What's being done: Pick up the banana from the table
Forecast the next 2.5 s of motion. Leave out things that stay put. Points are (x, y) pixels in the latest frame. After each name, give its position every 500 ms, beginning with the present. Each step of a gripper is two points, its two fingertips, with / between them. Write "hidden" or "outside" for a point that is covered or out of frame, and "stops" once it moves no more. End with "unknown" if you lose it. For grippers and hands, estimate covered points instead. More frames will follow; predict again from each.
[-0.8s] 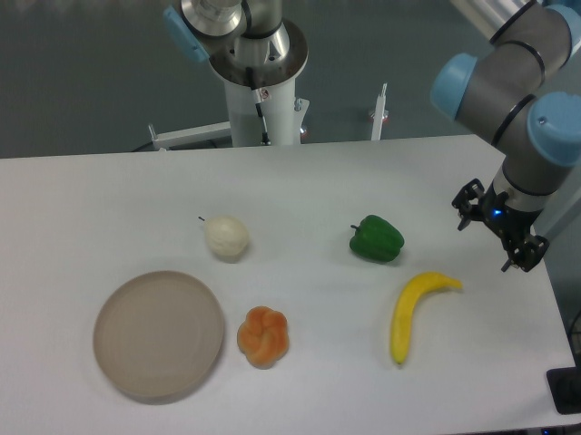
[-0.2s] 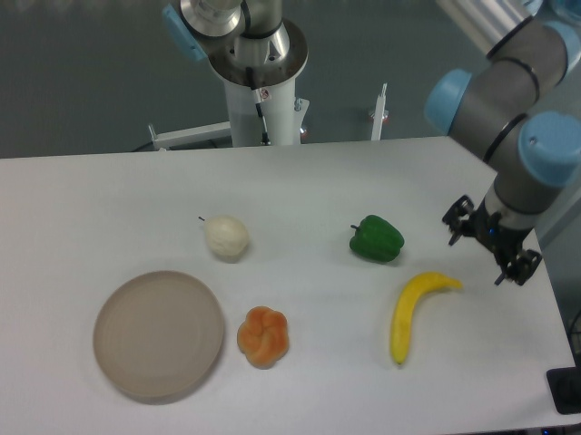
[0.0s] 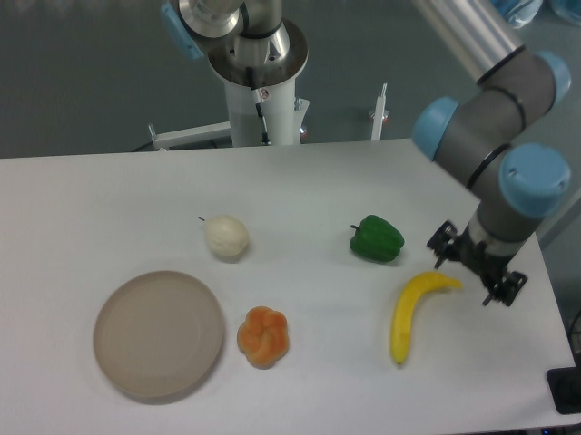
yellow banana: (414, 310) (414, 310) (414, 310) (419, 310) (434, 299) (456, 276)
gripper: (483, 301)/(439, 268) (442, 329)/(398, 300) (429, 334)/(384, 311) (404, 324)/(404, 324) (405, 313)/(405, 313) (445, 277)/(445, 277)

